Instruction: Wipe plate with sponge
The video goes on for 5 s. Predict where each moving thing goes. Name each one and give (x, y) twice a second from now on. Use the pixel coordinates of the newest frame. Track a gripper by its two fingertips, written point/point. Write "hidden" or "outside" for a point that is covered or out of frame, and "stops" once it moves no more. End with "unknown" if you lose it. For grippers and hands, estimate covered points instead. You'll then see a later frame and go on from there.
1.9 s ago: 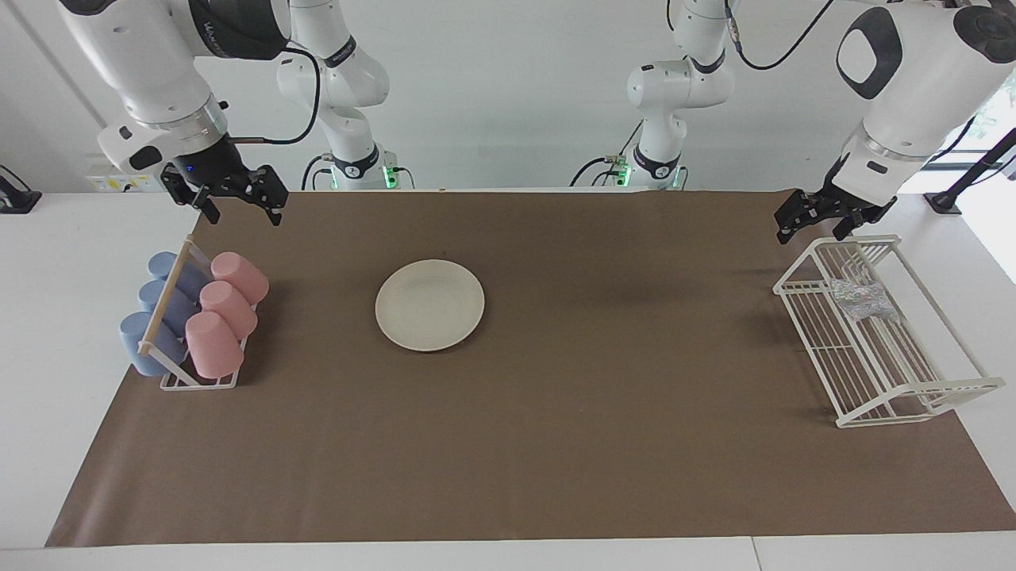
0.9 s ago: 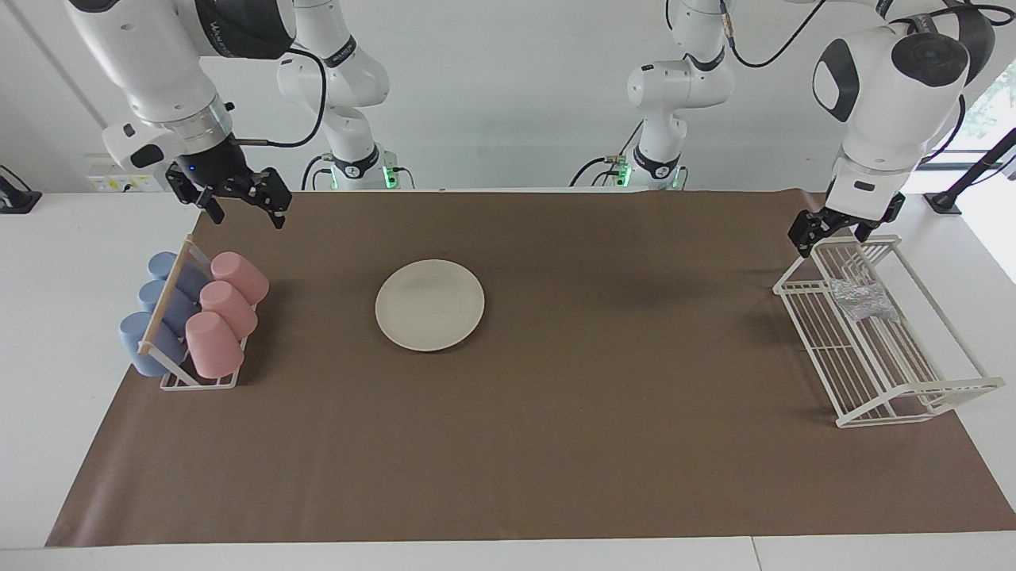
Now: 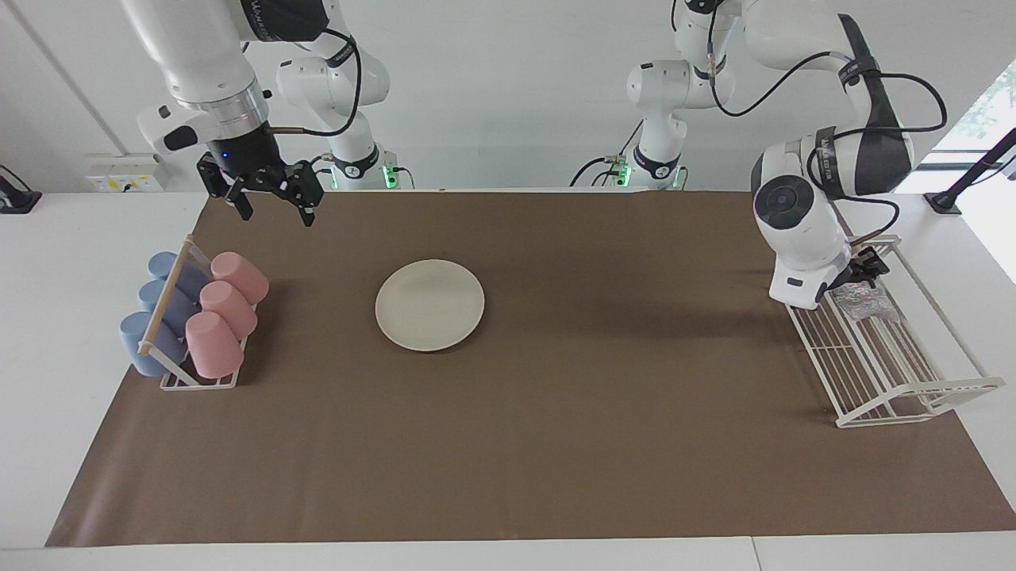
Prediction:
silvery mesh sponge: (862, 300) (862, 300) (852, 291) (823, 274) (793, 259) (742, 241) (670, 218) (618, 211) (592, 196) (586, 184) (586, 184)
robot's left gripper: (824, 315)/(877, 294) (831, 315)/(876, 296) (853, 303)/(855, 302) (844, 288)/(846, 287) (786, 252)/(788, 251) (747, 234)/(748, 234) (682, 203)/(683, 204) (621, 199)/(621, 200) (602, 177)/(602, 178) stops
robot's right gripper: (259, 228)/(319, 232) (337, 228)/(381, 250) (435, 183)/(457, 221) (525, 167)/(538, 206) (520, 164)/(532, 205) (521, 162)/(533, 202) (535, 167)/(548, 205) (562, 157)/(578, 193) (570, 170)/(584, 204) stops

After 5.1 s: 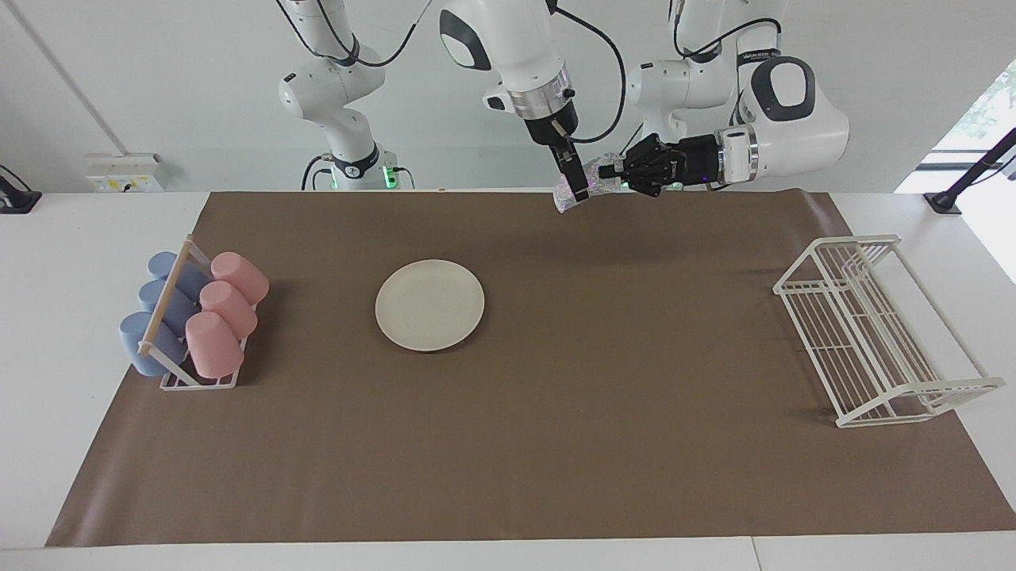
silvery mesh sponge: (586, 184) (589, 181) (589, 182) (567, 202) (514, 251) (475, 287) (432, 307) (417, 311) (446, 299) (453, 298) (438, 305)
robot's left gripper: (604, 174)/(604, 176) (605, 172)/(605, 174) (604, 168)/(605, 177) (612, 153)/(615, 188) (615, 170)/(626, 200) (645, 201)/(668, 221) (689, 233)/(723, 239) (697, 236)/(734, 241) stops
robot's right gripper: (572, 169)/(586, 199) (580, 185)/(583, 192) (580, 187)/(582, 191) (562, 204)/(563, 207) (482, 292)/(483, 295) (457, 301)/(458, 304) (431, 307)/(433, 310) (402, 316)/(404, 319) (453, 299)/(455, 302) (430, 309)/(432, 312) (412, 316)/(414, 318)

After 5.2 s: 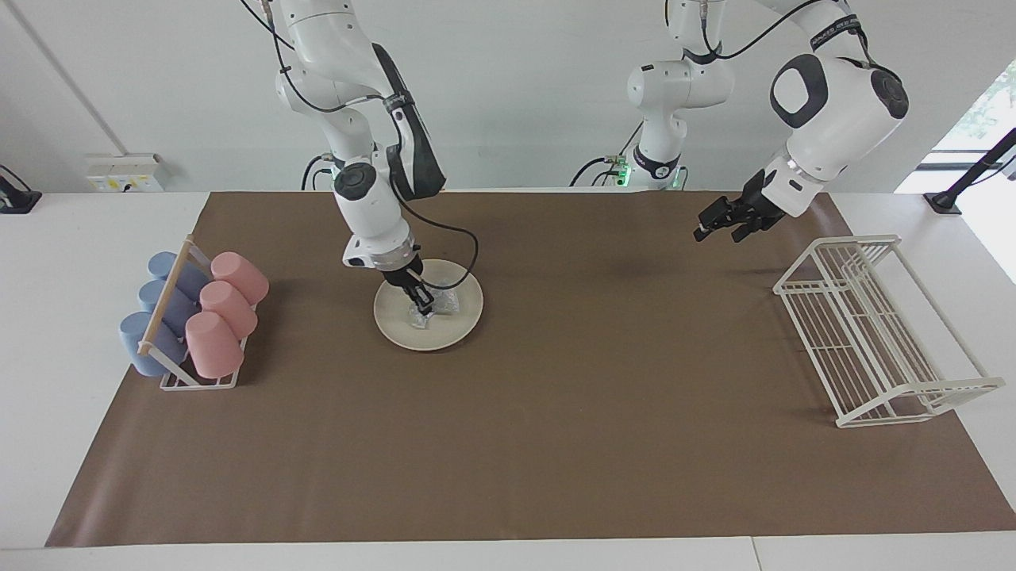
silvery mesh sponge: (433, 306) (465, 290) (484, 276) (505, 216) (522, 189) (543, 194) (552, 195) stops
robot's left gripper: (699, 238)/(734, 240) (700, 239)/(735, 240) (699, 239)/(734, 240) (681, 236)/(709, 240) (668, 200)/(679, 219) (620, 173)/(630, 204) (589, 163)/(598, 197) (575, 167)/(586, 201) (571, 181)/(575, 192) stops
robot's right gripper: (425, 311)/(427, 314) (454, 299)/(456, 302) (470, 286)/(472, 289) (495, 221)/(497, 225) (510, 194)/(511, 198) (539, 199)/(540, 203) (542, 201)/(543, 204) (542, 201)/(543, 204) (541, 201)/(543, 204) (539, 201)/(541, 206) (501, 189)/(516, 218)

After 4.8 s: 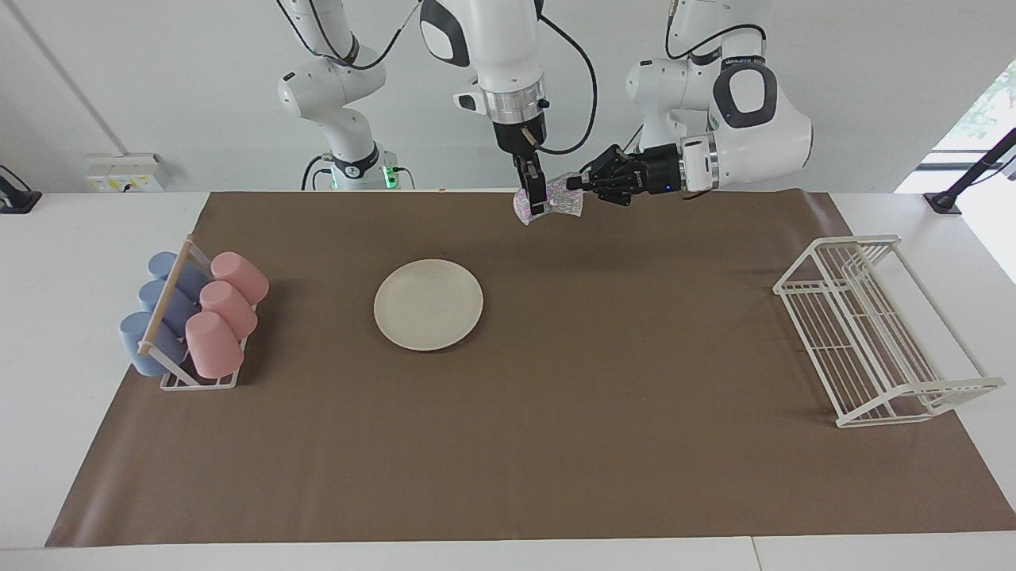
silvery mesh sponge: (548, 198) (556, 206) (582, 219) (662, 241) (701, 241) (720, 234) (781, 228) (839, 247) (858, 278) (861, 289) (858, 294)
robot's left gripper: (571, 185)/(571, 187) (576, 190)/(577, 192) (626, 214)/(627, 215) (678, 227)/(680, 227) (702, 223)/(704, 222) (733, 206)/(735, 205) (783, 214)/(785, 213) (819, 234)/(821, 233) (846, 277)/(848, 276) (839, 284)/(840, 283) (830, 294)/(843, 283)
robot's right gripper: (529, 192)/(537, 214) (422, 196)/(448, 226) (290, 219)/(332, 237) (272, 223)/(322, 231) (252, 197)/(305, 200) (222, 211)/(279, 206) (220, 212)/(277, 209) (214, 211)/(271, 210) stops

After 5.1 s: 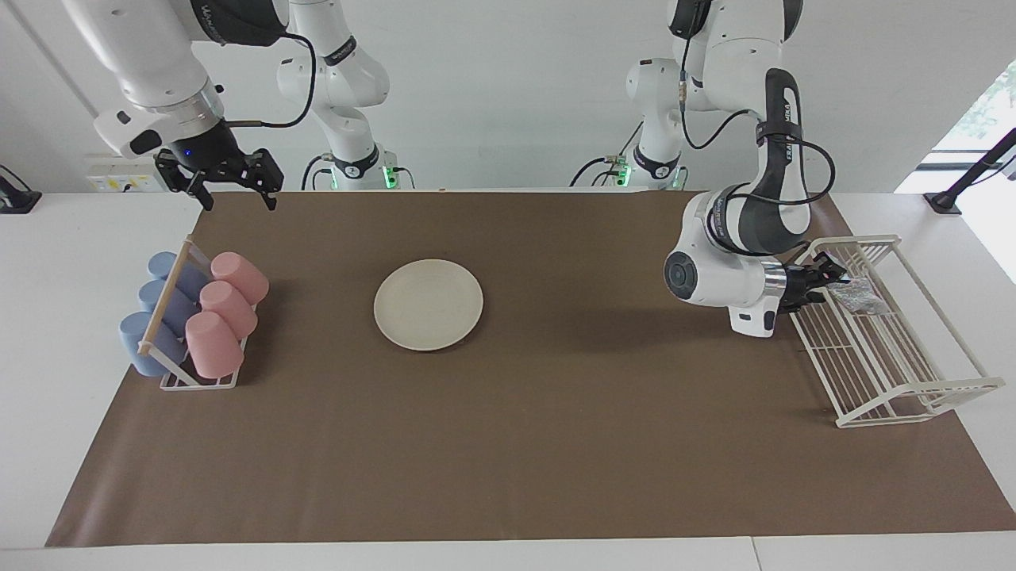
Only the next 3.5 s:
robot's left gripper: (826, 297)/(846, 280) (812, 304)/(850, 272) (812, 286)/(857, 252) (807, 249)/(856, 223) (779, 195)/(827, 185) (764, 206)/(812, 198) (771, 202)/(820, 194) (772, 215)/(821, 207)

